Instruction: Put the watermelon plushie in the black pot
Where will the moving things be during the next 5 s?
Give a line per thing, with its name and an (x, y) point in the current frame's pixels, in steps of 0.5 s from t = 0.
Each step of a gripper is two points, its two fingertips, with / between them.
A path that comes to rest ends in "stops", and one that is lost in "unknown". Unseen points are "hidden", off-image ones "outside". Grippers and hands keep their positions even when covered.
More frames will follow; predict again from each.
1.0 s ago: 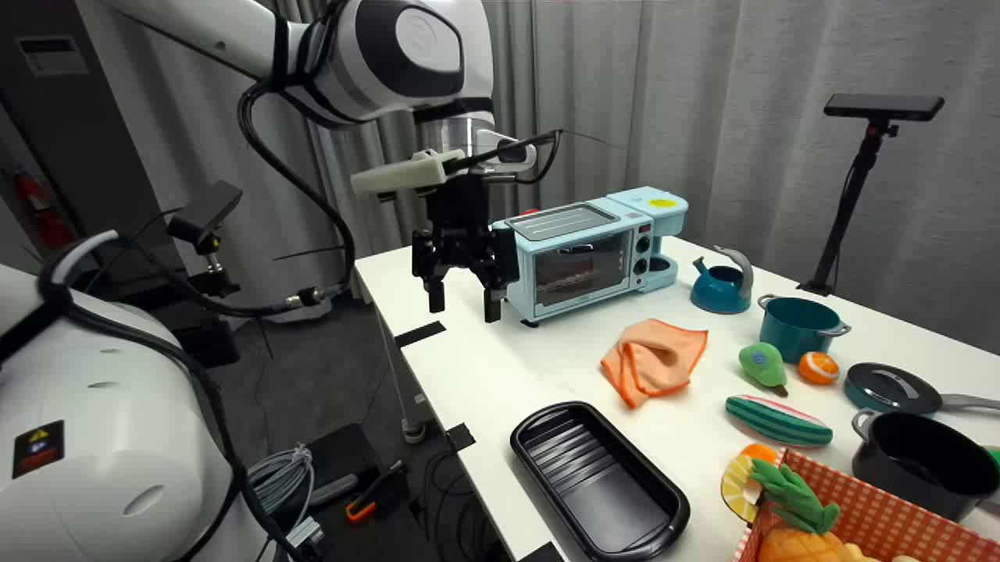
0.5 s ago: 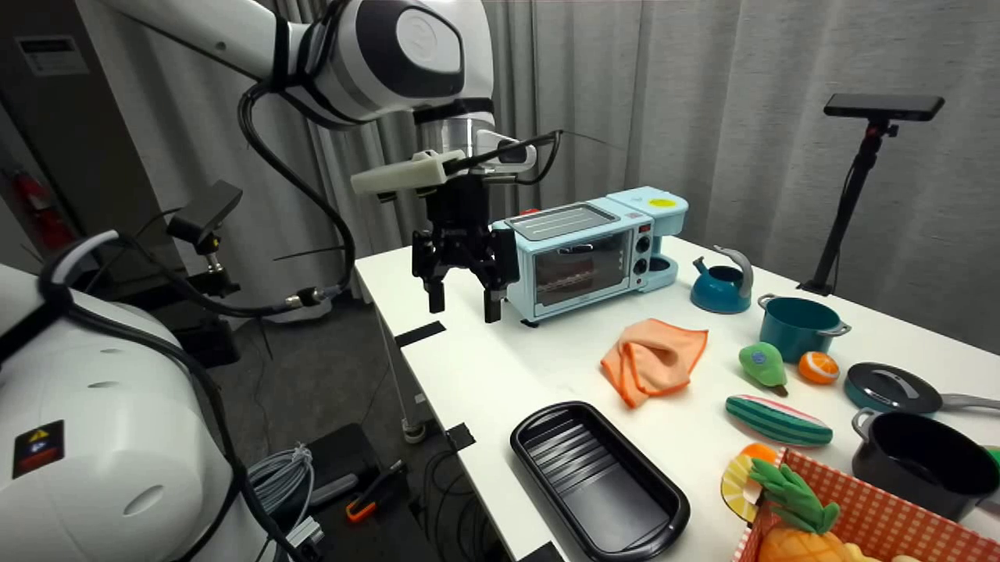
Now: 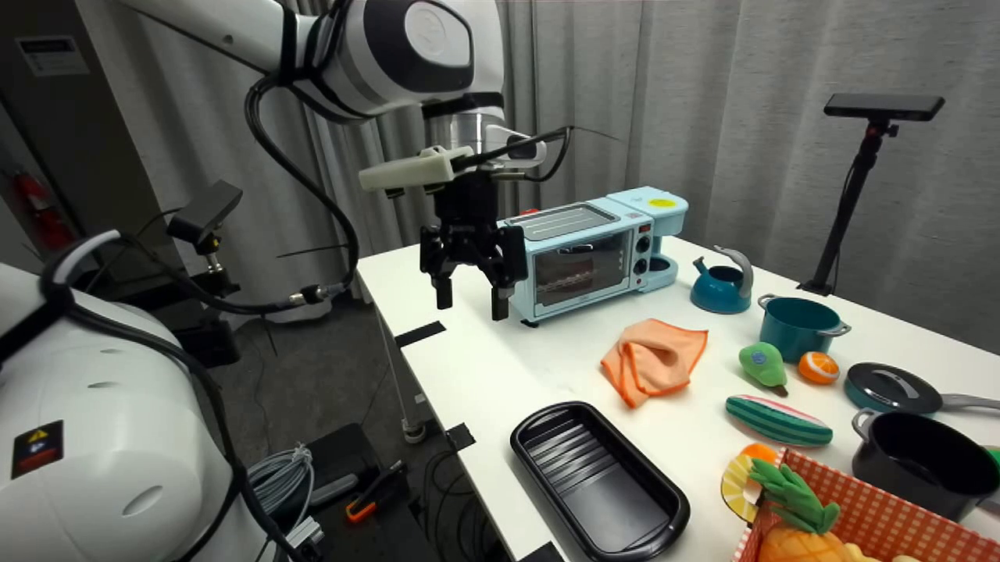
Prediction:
gripper: (501, 317)/(450, 308) (591, 293)/(536, 276) (718, 260)/(656, 238) (733, 259)/(673, 235) (742, 261)/(686, 236) (793, 288)/(744, 257) (791, 333)/(752, 302) (770, 377)/(739, 346) (773, 416)/(744, 384) (774, 436)/(753, 412) (777, 421)/(772, 415)

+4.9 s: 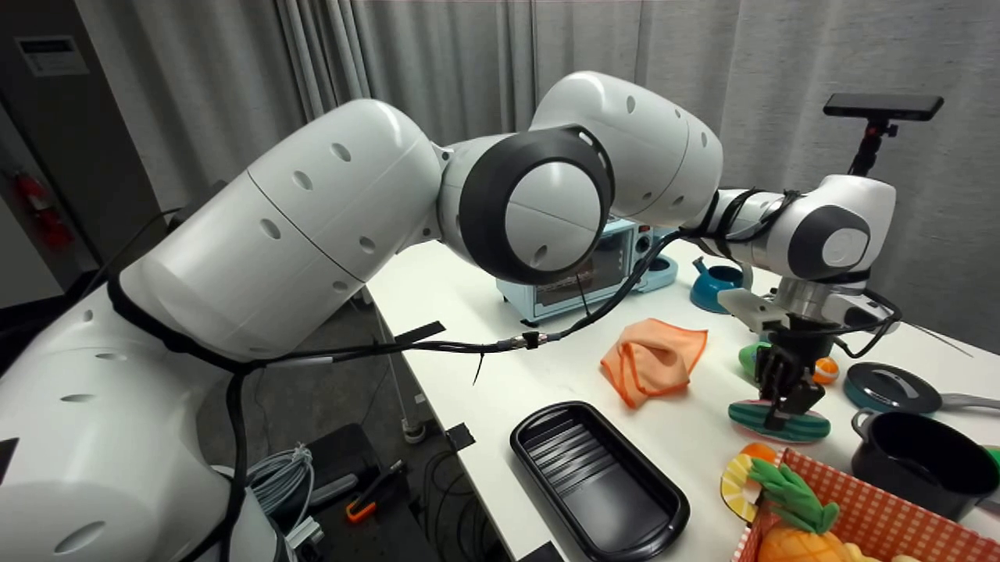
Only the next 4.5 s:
watermelon slice plushie: (780, 421) (813, 366) (857, 381) (902, 401) (941, 423) (958, 443) (956, 458) (953, 468) stops
gripper: (773, 430)/(764, 419) (802, 375)/(799, 372) (861, 331)/(857, 327) (901, 382)/(898, 377) (933, 433)/(931, 427) (968, 455)/(965, 447) (995, 458)/(988, 417) outside outside outside

